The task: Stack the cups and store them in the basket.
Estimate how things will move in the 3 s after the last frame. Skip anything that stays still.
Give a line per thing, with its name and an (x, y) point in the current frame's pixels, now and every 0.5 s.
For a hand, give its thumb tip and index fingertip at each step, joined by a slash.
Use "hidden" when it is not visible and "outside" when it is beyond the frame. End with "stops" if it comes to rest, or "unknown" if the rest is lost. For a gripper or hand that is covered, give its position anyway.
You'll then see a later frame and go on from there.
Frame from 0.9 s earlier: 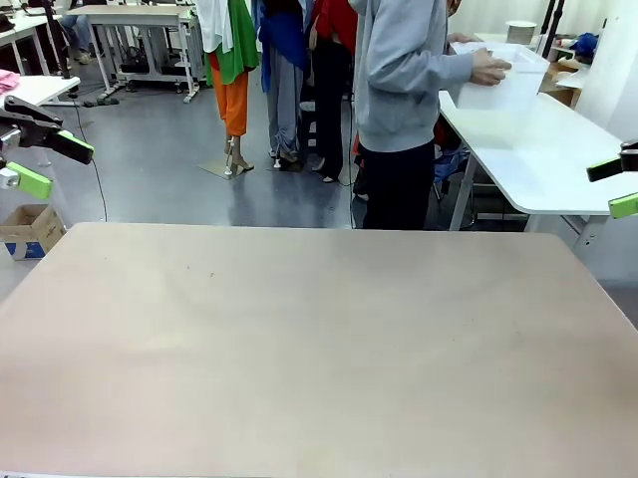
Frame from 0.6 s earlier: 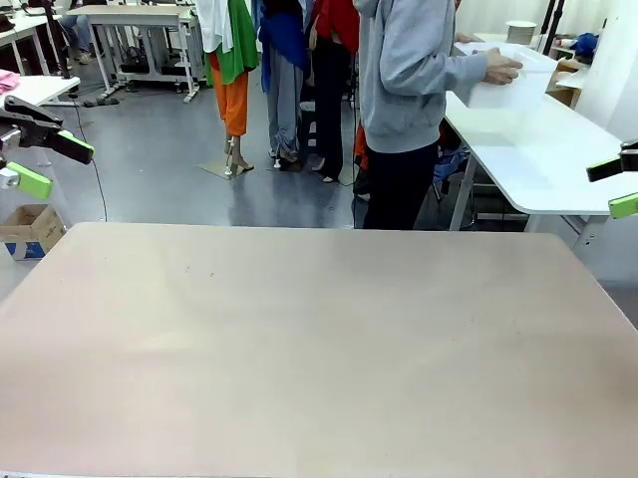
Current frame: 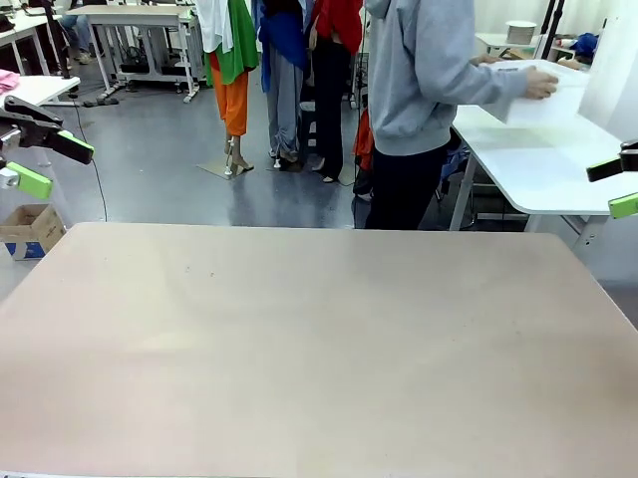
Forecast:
white plastic basket: (533, 93) (542, 113) (545, 119) stops
hand on the right: (535, 67)/(558, 80) (549, 92)/(570, 106) (559, 105)/(571, 120) (492, 116)/(498, 132) (428, 179)/(423, 186) (423, 176)/(419, 182) (408, 184)/(402, 191)

